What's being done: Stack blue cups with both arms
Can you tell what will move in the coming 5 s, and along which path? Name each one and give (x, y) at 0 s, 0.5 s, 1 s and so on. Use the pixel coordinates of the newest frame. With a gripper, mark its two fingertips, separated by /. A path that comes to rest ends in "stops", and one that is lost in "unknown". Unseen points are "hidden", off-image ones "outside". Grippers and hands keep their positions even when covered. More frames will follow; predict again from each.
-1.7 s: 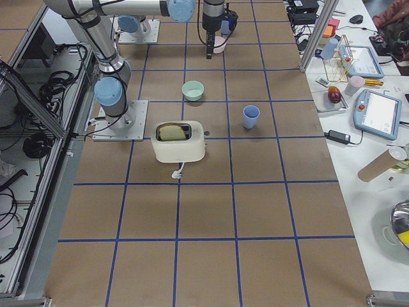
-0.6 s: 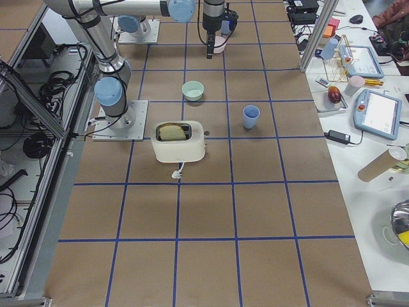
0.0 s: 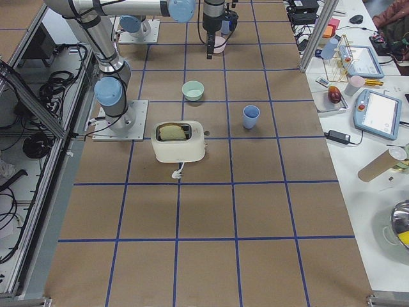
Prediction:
blue cup: (251, 117) (251, 117) (251, 117) (251, 117) (251, 117) (251, 117) (250, 117) (250, 116) (250, 115) (249, 104) (246, 88)
blue cup: (226, 27) (226, 27) hidden (226, 21) (222, 17) (211, 23) (200, 37) (198, 48) (197, 59) stops
left gripper: outside (231, 20)/(231, 15) (229, 23)/(229, 19) (227, 21)/(227, 18) (222, 14)/(222, 12) (212, 21)/(212, 18) (201, 35)/(201, 32) (199, 44)/(199, 41) (197, 54)/(197, 49) (203, 46)/(203, 41) (213, 32)/(212, 27)
right gripper: (210, 59)/(210, 52) (212, 59)/(212, 52) (226, 71)/(226, 64) (250, 93)/(249, 86) (264, 109)/(262, 102) (265, 119)/(264, 111) (262, 125)/(261, 117) (258, 122)/(257, 116) (255, 120)/(254, 115) (253, 107)/(252, 103) (250, 92)/(249, 88)

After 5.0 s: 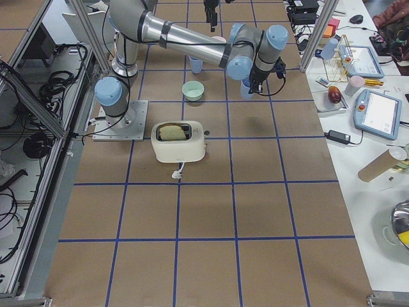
blue cup: (247, 89) (233, 74) (218, 59) (204, 44) (201, 47) (198, 51) (198, 52) (196, 54) stops
right gripper: (251, 93)/(251, 89) (236, 77)/(235, 74) (220, 62)/(220, 59) (205, 47)/(205, 43) (202, 48)/(202, 45) (199, 50)/(199, 47) (198, 50)/(198, 47) (203, 50)/(203, 45) (210, 51)/(210, 45) (219, 55)/(219, 49) (224, 56)/(224, 50)

